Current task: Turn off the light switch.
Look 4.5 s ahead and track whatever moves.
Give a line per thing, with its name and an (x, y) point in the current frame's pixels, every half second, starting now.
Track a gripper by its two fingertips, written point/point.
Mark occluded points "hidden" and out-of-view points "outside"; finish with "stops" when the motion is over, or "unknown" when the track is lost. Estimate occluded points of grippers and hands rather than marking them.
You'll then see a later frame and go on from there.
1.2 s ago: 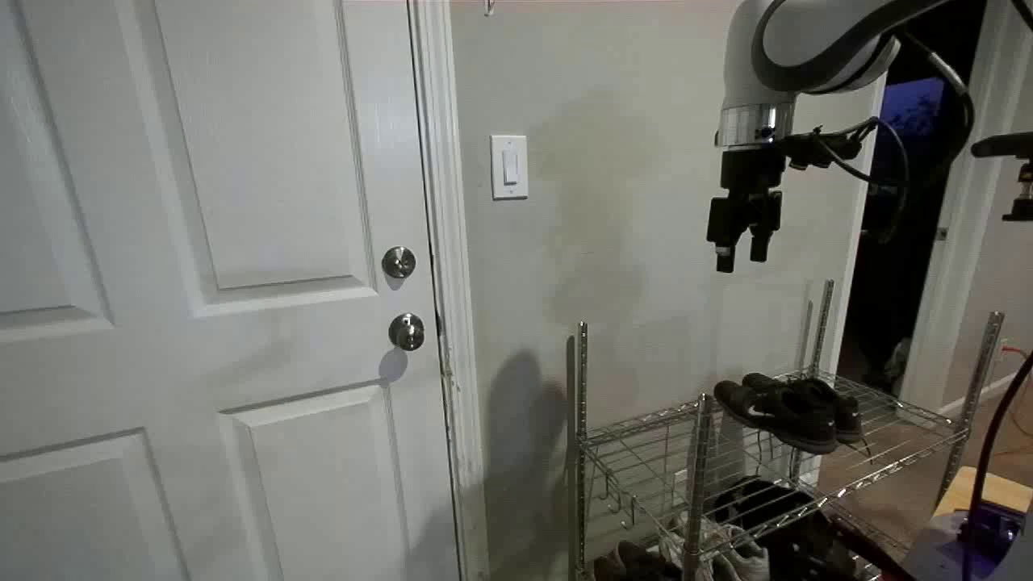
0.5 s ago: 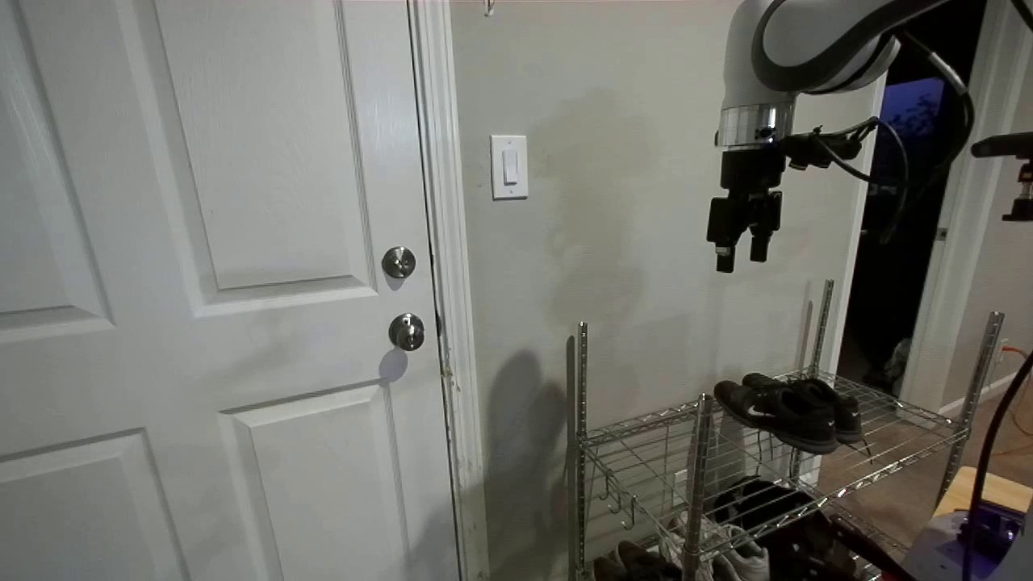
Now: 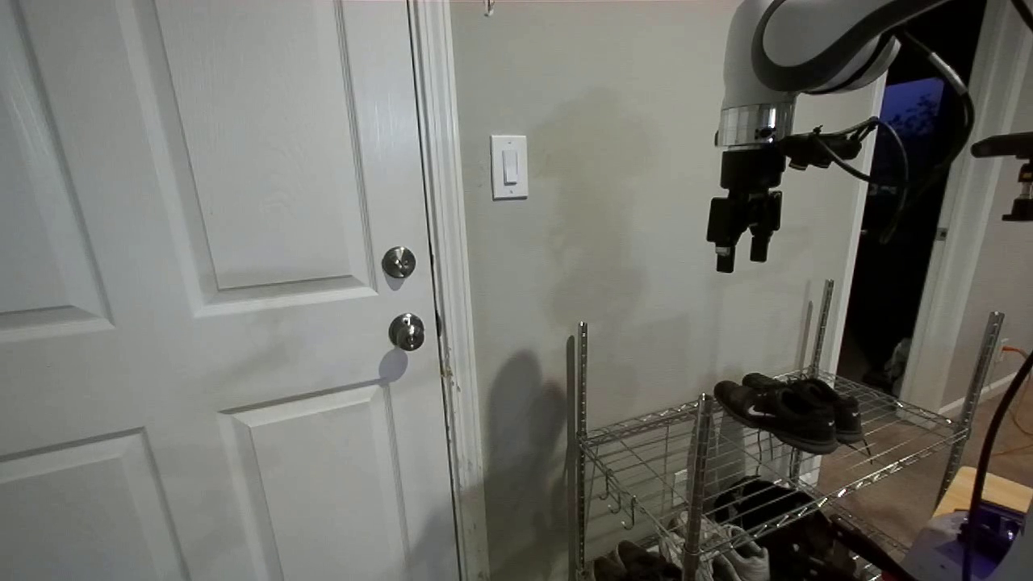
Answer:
black robot gripper: (725, 270)/(759, 260) (693, 268)/(726, 257) (662, 266)/(694, 253) (616, 248)/(647, 236) (571, 230)/(600, 219) (553, 213)/(568, 207) (540, 200)/(545, 198) (530, 193)/(533, 191) (521, 188)/(524, 186) (512, 183)/(515, 181)

